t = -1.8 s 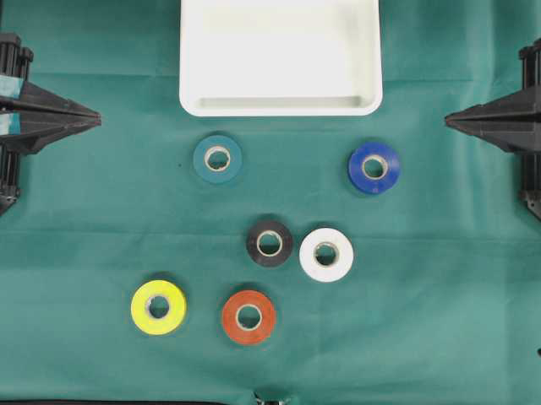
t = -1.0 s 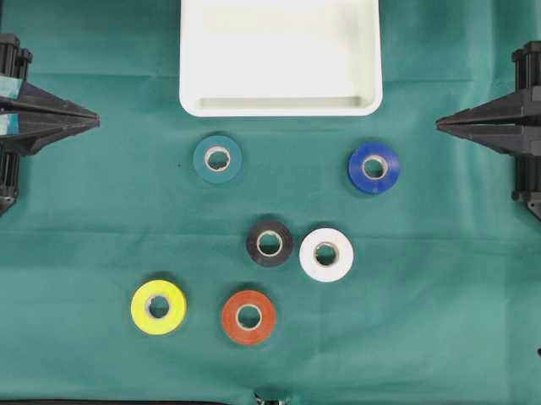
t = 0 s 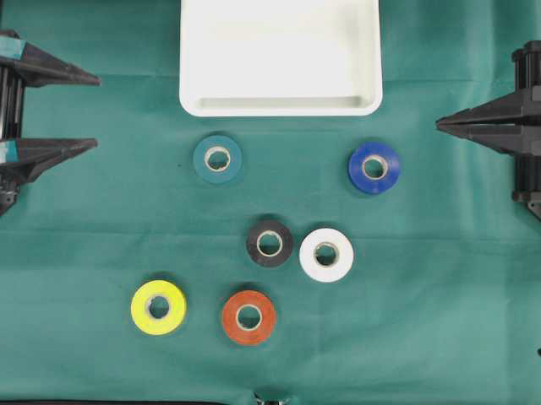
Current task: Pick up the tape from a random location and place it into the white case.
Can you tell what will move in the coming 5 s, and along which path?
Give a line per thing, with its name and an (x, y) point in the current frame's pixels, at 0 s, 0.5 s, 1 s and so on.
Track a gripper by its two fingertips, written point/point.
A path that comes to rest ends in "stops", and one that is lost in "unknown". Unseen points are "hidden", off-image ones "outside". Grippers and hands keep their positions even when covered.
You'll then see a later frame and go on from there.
robot's left gripper: (104, 78)/(97, 155) (107, 71)/(103, 148) (184, 79)/(182, 154) (219, 82)/(218, 157) (222, 89)/(221, 162) (214, 105)/(215, 174) (213, 105)/(214, 174) (215, 110)/(216, 176) (215, 131)/(216, 191) (222, 143)/(223, 199) (219, 156)/(221, 209)
robot's right gripper: (447, 131)/(446, 126) (446, 131)/(446, 126) (444, 131)/(444, 126) (442, 131)/(442, 127) (441, 133)/(440, 128) (440, 134)/(440, 129) (439, 134)/(439, 129) (439, 134)/(438, 129) (437, 135)/(436, 130) (432, 137)/(432, 132) (430, 137)/(430, 133)

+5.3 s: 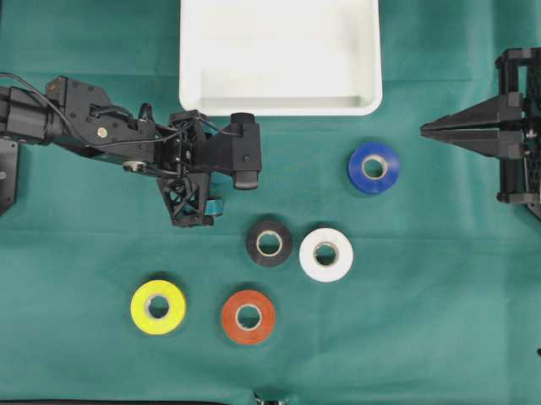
teal tape roll: (217, 159) (217, 159) (217, 159) (217, 158) (216, 156) (211, 152) (205, 146) (202, 143) (202, 143) (197, 116) (188, 73)
robot's left gripper: (217, 159)/(219, 211) (216, 160)/(218, 210) (217, 178)/(217, 189) (216, 178)/(217, 190) (215, 175)/(215, 187) (215, 162)/(215, 176) (205, 158)/(205, 174) (203, 155)/(202, 172) (202, 155)/(202, 172) (202, 155)/(202, 171) (197, 90)/(199, 105)

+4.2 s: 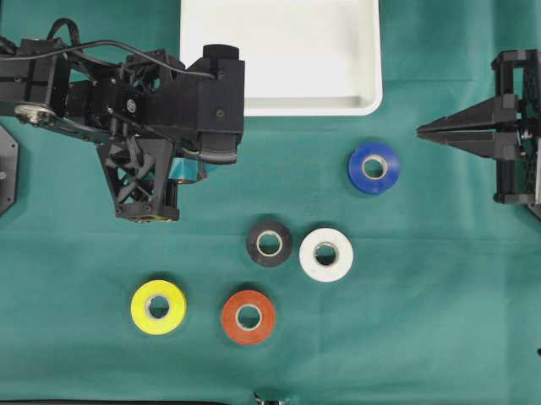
teal tape roll: (202, 143) (193, 99) (185, 56) (176, 13) (218, 6) (249, 7) (256, 17) (251, 31) (246, 45) (242, 56) (243, 59)
robot's left gripper: (202, 155)/(202, 171) (204, 145)/(204, 161) (191, 58)/(194, 72) (180, 25)/(184, 39) (203, 21)/(207, 35) (273, 14)/(276, 28) (258, 32)/(260, 45) (251, 48)/(254, 60) (250, 66)/(252, 77) (250, 65)/(252, 76) (244, 46)/(255, 96)

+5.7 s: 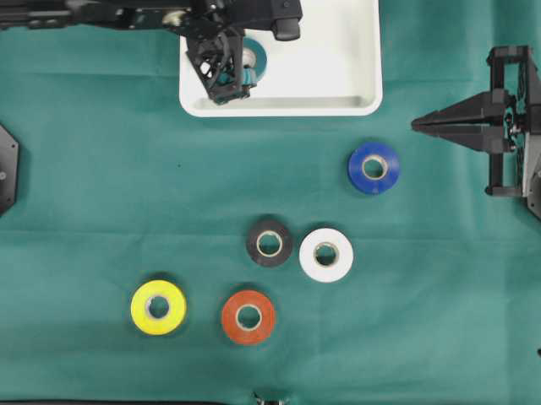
robot's left gripper: (242, 36)/(253, 90) (222, 15)/(233, 76) outside/(228, 58) outside/(229, 59) (223, 44)/(228, 113) (213, 97)/(212, 166) (150, 97)/(150, 166) (106, 101)/(106, 168) (107, 98)/(108, 165) stops
robot's right gripper: (420, 131)/(420, 126) (420, 131)/(420, 127) (420, 131)/(420, 127) (420, 131)/(420, 127) (420, 131)/(420, 127) (420, 130)/(420, 126) (420, 130)/(419, 125) (421, 129)/(421, 125) (422, 129)/(422, 125) (422, 152)/(421, 98) (423, 167)/(421, 97)

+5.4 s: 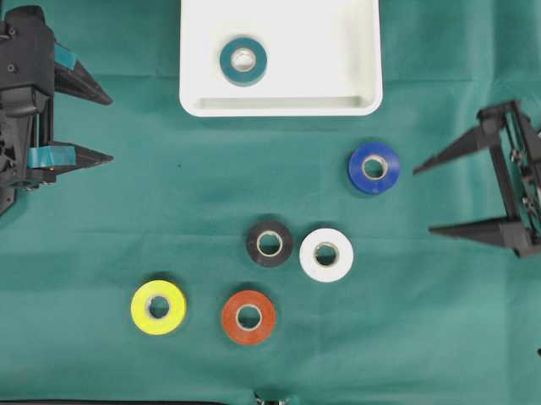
robot's right gripper: (436, 233)/(418, 162) (451, 271)/(423, 202) (436, 277)/(408, 208) (388, 294)/(361, 224) (350, 307)/(324, 238) (359, 300)/(339, 231) (371, 290)/(359, 222) (367, 290)/(356, 222) (344, 298)/(335, 235) (333, 306)/(327, 248) (331, 301)/(326, 246)

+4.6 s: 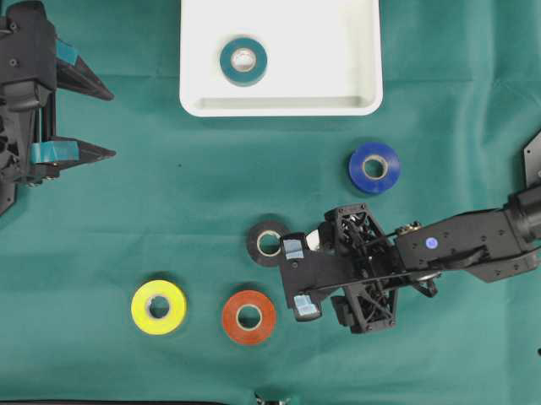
white tape roll: (326, 255) (326, 255) (326, 255) (325, 245) (330, 239) (340, 224) (353, 208) (366, 193) (370, 180) (364, 158) (355, 115)
robot's right gripper: (332, 309)/(326, 251) (331, 302)/(327, 247) (331, 299)/(327, 246) (329, 274)/(328, 254) (333, 271)/(332, 251) (344, 262)/(343, 239) (356, 250)/(355, 225) (368, 234)/(368, 207) (370, 235)/(369, 207) (365, 222)/(365, 194) (354, 158)/(357, 131)

